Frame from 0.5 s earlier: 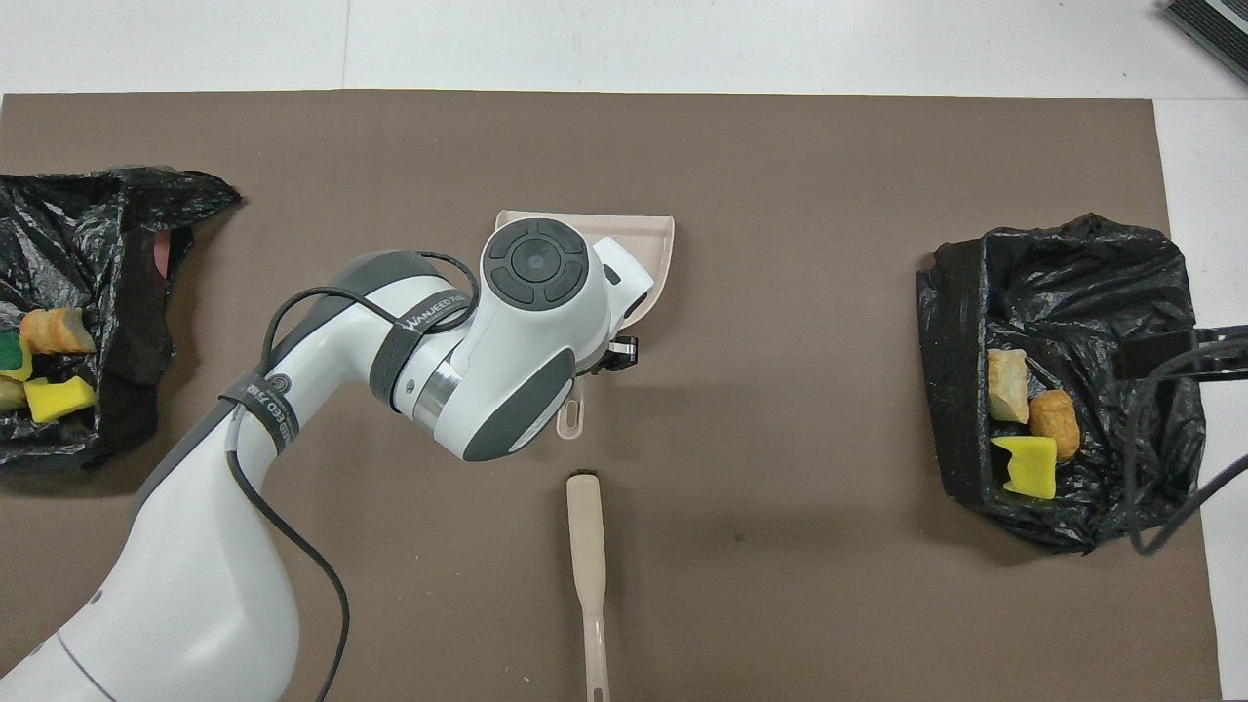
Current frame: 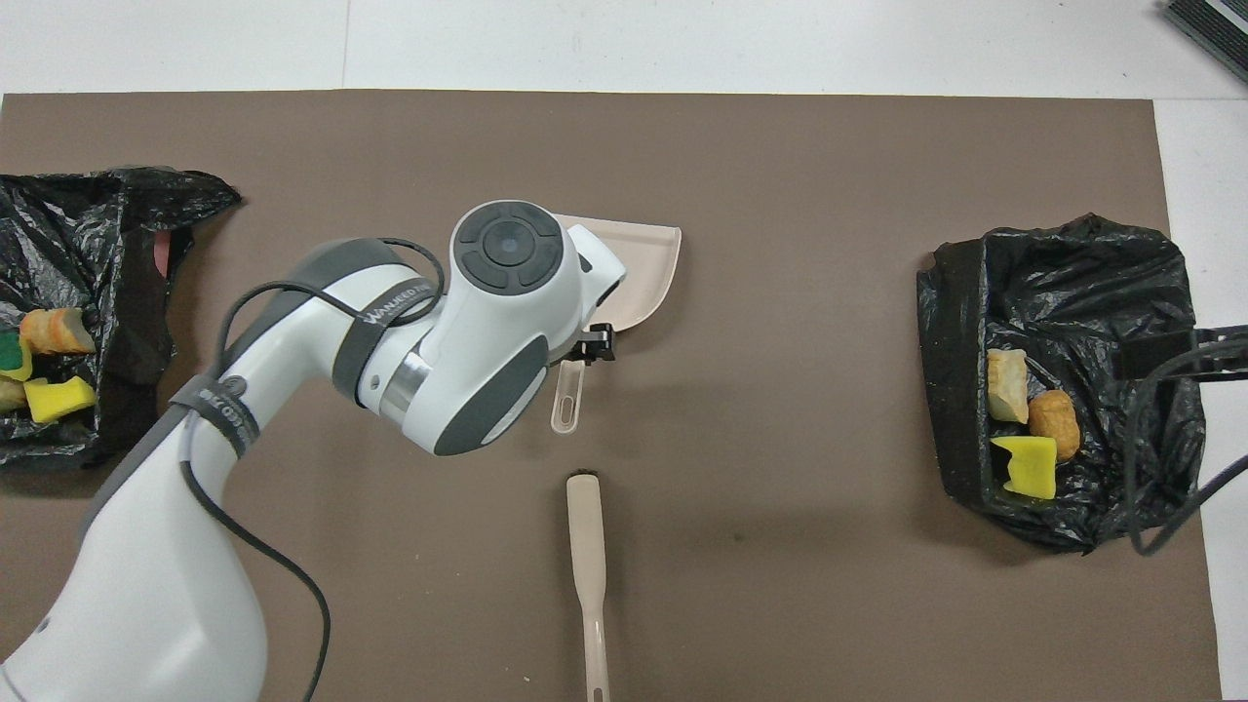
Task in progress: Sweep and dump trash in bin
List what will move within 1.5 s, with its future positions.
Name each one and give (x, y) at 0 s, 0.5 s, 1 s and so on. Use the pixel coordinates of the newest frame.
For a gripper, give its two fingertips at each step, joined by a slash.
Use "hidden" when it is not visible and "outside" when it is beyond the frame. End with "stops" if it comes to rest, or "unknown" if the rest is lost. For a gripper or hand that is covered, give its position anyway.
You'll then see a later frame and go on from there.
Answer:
robot's left gripper: (580, 353)/(503, 353) (375, 340)/(281, 327) (137, 382)/(19, 366) (70, 352)/outside

